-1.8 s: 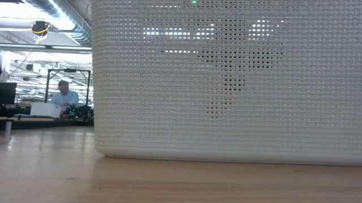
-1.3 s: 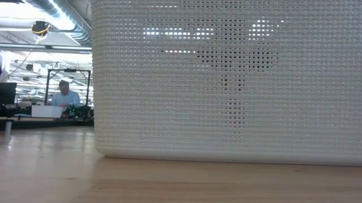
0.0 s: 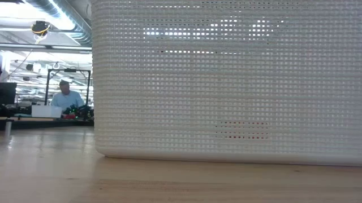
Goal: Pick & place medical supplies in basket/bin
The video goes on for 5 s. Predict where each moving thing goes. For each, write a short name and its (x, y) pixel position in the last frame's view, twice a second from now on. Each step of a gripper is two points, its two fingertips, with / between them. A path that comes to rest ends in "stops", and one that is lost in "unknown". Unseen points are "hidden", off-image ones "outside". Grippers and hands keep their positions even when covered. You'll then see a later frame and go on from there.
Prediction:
white woven plastic basket: (235, 76) (270, 67) (285, 76) (286, 76) (286, 76) (286, 76) (269, 76) (249, 76) (236, 76) stops
dark red packet: (243, 130) (271, 125) (304, 132) (310, 133) (310, 133) (310, 133) (296, 132) (279, 132) (266, 132) stops
left gripper: outside (123, 25)/(127, 23) (123, 25)/(127, 23) (123, 25)/(127, 23) (123, 28)/(126, 25) (123, 44)/(127, 42) (124, 55)/(130, 53) (120, 53)/(125, 51) (110, 48)/(116, 46) stops

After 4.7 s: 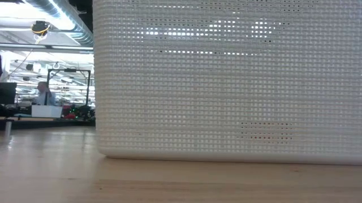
white woven plastic basket: (236, 76) (236, 76) (236, 76) (236, 76) (236, 76) (236, 76) (235, 76) (232, 76) (230, 76) stops

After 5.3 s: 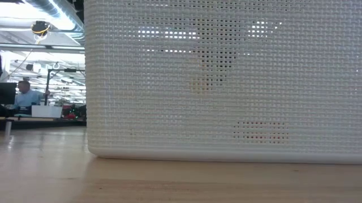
yellow-orange packet: (200, 76) (203, 108) (203, 116) (206, 124) (212, 127) stops
left gripper: (105, 48)/(110, 46) (105, 48)/(110, 46) (105, 48)/(110, 46) (103, 48)/(109, 47) (91, 51)/(96, 50) (33, 83)/(37, 81) (0, 106)/(3, 103) (0, 107)/(6, 104) (0, 107)/(11, 104) (0, 107)/(11, 104) outside
right gripper: (207, 87)/(218, 85) (208, 116)/(221, 114) (206, 117)/(219, 116) (211, 115)/(226, 115) (223, 70)/(233, 69) outside outside outside outside outside outside

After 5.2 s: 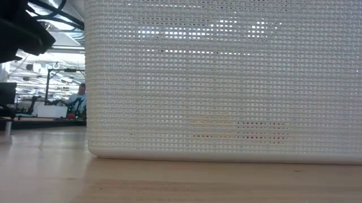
white woven plastic basket: (228, 76) (228, 76) (228, 76) (228, 76) (228, 76) (236, 76) (236, 76) (236, 76) (236, 76) (235, 76) (231, 76)
pink packet with blue stripe: hidden hidden hidden hidden hidden hidden (59, 24) (118, 33) (178, 42) (214, 48) hidden
left gripper: outside outside outside outside outside outside (57, 23)/(67, 18) (115, 32)/(125, 27) (174, 42)/(183, 37) (207, 53)/(217, 48) (202, 65)/(214, 61)

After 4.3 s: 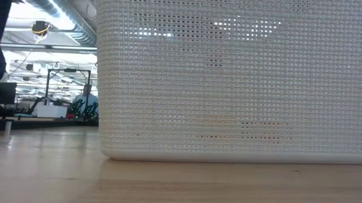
white woven plastic basket: (236, 76) (232, 76) (228, 76) (225, 76) stops
dark red packet: (266, 132) (263, 132) stops
yellow-orange packet: (218, 127) (214, 127) (210, 127) (206, 127) stops
left gripper: (209, 48)/(218, 42) (204, 60)/(215, 56) (199, 72)/(213, 69) (191, 71)/(214, 70) outside outside outside outside outside outside outside

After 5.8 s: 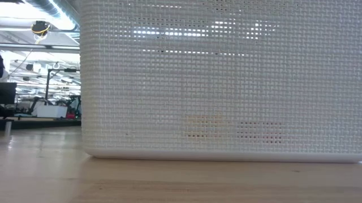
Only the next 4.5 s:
white woven plastic basket: (224, 76) (218, 76) (215, 76) (182, 76) (174, 76) (174, 76) (173, 76) (138, 74) (124, 73) (120, 73)
dark red packet: (260, 132) (258, 132) (257, 132) (237, 131) (232, 131) (232, 131) (231, 131) (202, 129) (193, 129) (192, 129)
yellow-orange packet: (205, 127) (201, 127) (199, 127) (184, 126) (180, 126) (180, 126) (179, 126) (159, 125) (153, 125) (152, 125)
small pale packet: hidden hidden hidden (219, 78) (226, 95) (227, 102) (225, 107) hidden hidden hidden
right gripper: outside outside outside (218, 65)/(225, 63) (220, 82)/(228, 80) (221, 88)/(228, 87) (222, 87)/(232, 86) outside outside outside

